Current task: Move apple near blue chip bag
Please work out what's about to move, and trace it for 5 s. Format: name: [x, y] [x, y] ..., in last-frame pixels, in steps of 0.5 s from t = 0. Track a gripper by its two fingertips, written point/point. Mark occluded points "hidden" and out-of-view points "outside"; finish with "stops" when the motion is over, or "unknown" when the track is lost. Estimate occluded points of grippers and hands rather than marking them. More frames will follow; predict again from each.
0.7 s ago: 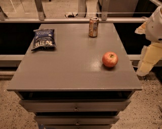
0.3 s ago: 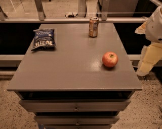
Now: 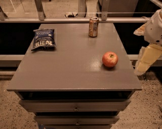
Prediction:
red apple: [110, 59] [110, 59] [110, 59] [110, 59] [110, 59] [109, 60] [107, 59] [106, 54] [108, 46] [100, 42] [87, 36]
robot gripper: [137, 74]/[135, 33] [129, 73]/[130, 38] [124, 73]/[126, 41] [119, 73]/[123, 43] [115, 73]/[120, 46] [109, 70]/[113, 53] [105, 67]/[109, 53] [103, 63]/[108, 49] [106, 55]/[110, 40] [98, 51]/[102, 36] [84, 45]/[89, 30]

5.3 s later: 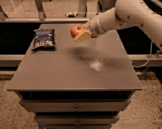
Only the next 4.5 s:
red apple: [78, 32] [71, 35] [64, 38] [63, 40] [62, 42] [62, 42] [61, 42] stops
robot gripper: [76, 41]/[80, 27] [69, 43]/[73, 30] [62, 45]/[67, 34] [61, 47]/[65, 35] [59, 48]/[64, 37] [54, 52]/[63, 34] [52, 53]/[60, 34] [58, 51]/[66, 33] [68, 47]/[78, 30] [79, 45]/[89, 29]

